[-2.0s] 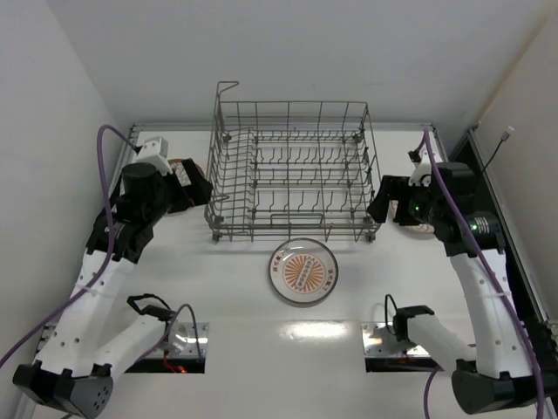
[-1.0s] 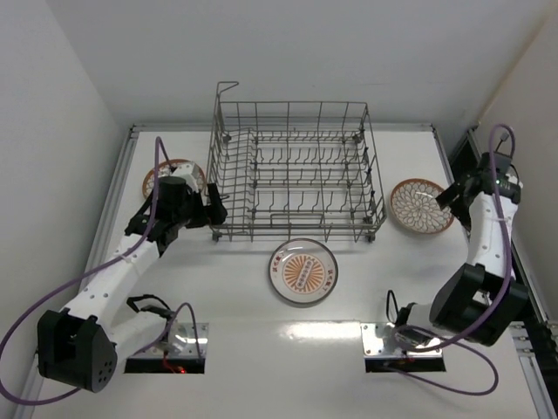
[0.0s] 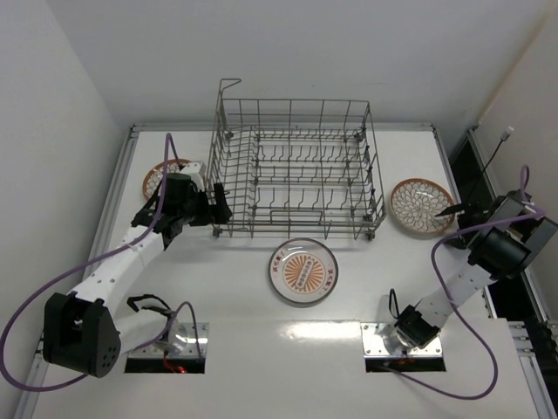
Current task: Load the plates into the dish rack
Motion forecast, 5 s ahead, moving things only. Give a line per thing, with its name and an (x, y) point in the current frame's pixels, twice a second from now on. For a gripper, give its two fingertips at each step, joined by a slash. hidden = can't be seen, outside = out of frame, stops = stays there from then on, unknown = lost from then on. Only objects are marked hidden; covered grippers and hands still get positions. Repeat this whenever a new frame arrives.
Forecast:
brown-rimmed floral plate: (422, 206) (426, 198) (440, 182) (447, 141) (419, 104) (373, 154) (366, 159) (360, 165) (354, 170) (351, 176) (354, 177)
robot's left gripper: (203, 214)/(231, 212) (203, 213)/(231, 211) (202, 212)/(230, 210) (194, 205)/(224, 203) stops
robot's right gripper: (437, 217)/(442, 238) (438, 217)/(438, 218) (450, 208)/(450, 209) (464, 166)/(464, 167) (427, 119)/(428, 119) (403, 153)/(404, 153) (383, 152)/(384, 152) (376, 156)/(377, 155) (367, 162)/(368, 162) (364, 174)/(365, 174) (352, 180)/(381, 179)

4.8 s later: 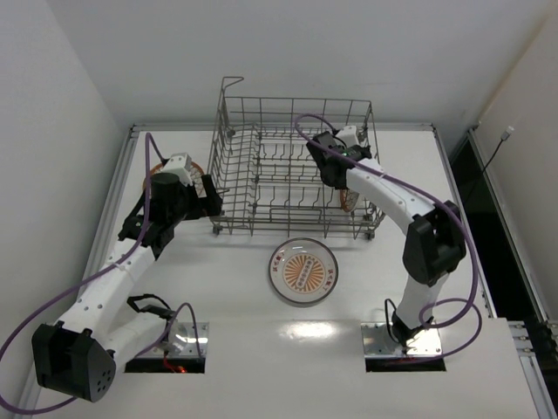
orange sunburst plate: (303, 271) (303, 271) (303, 271) (303, 271) (298, 269) (320, 259) (355, 196) (355, 163) (344, 162) (338, 169) (338, 174)
robot's right gripper: (354, 181)/(370, 180) (363, 151)/(396, 157) (340, 263)/(360, 271) (324, 273)/(342, 285) (323, 275)/(325, 276) (347, 266)/(347, 267) (394, 198)/(395, 198) (369, 157)/(369, 157) (354, 145)/(354, 145) (345, 155)/(346, 155) (342, 170)/(349, 169)

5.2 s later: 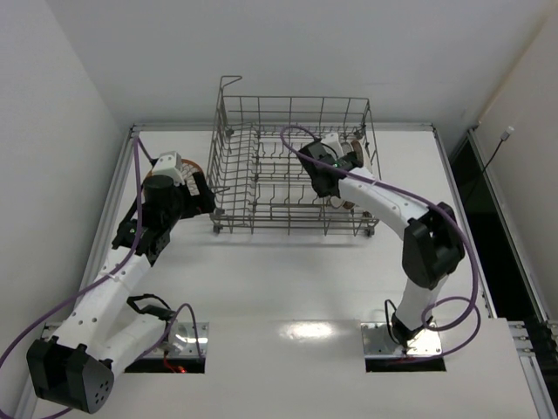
brown-rimmed floral plate: (173, 184) (173, 184) (173, 184) (173, 184) (173, 184) (174, 183) (169, 170) (140, 144) (185, 122) (240, 157) (258, 172)
robot's left gripper: (183, 199)/(213, 194) (166, 205)/(196, 194) (149, 243)/(155, 216) (157, 232)/(159, 208) (157, 215)/(159, 194) (159, 201)/(160, 187) (166, 197)/(166, 197) (127, 166)/(127, 165) (169, 137)/(170, 137) (211, 165)/(211, 165) (226, 176)/(226, 175)
robot's right gripper: (335, 186)/(357, 182) (363, 150)/(399, 155) (364, 165)/(402, 170) (357, 171)/(395, 173) (366, 173)/(404, 176) (376, 180)/(415, 183) (387, 190)/(427, 193) (348, 208)/(382, 204) (318, 206)/(344, 193) (287, 178)/(306, 169) (282, 171)/(290, 170)

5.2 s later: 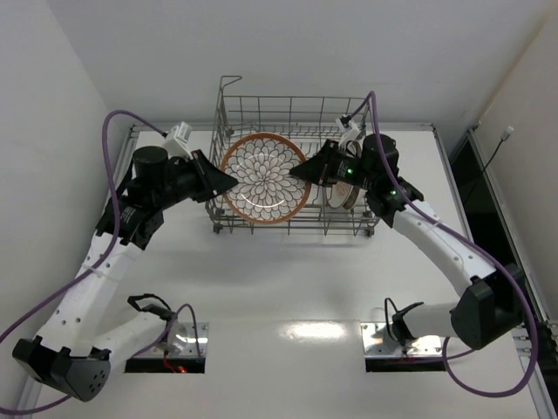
brown-rimmed floral plate: (265, 178) (295, 175) (323, 164) (339, 158) (338, 160) (330, 162) (326, 165) (323, 170) (322, 174) stops
robot's left gripper: (236, 180)/(236, 180) (241, 180)/(263, 174) (197, 160)/(228, 155) (164, 193)/(195, 181) (166, 205)/(196, 195) stops
robot's right gripper: (291, 171)/(291, 171) (323, 165)/(324, 165) (371, 134)/(372, 134) (354, 150)/(354, 150) (355, 144)/(356, 144) (342, 146)/(343, 145) (337, 151)/(337, 151) (334, 156)/(334, 156) (332, 167)/(333, 166) (330, 180)/(358, 167) (352, 153)/(393, 147)

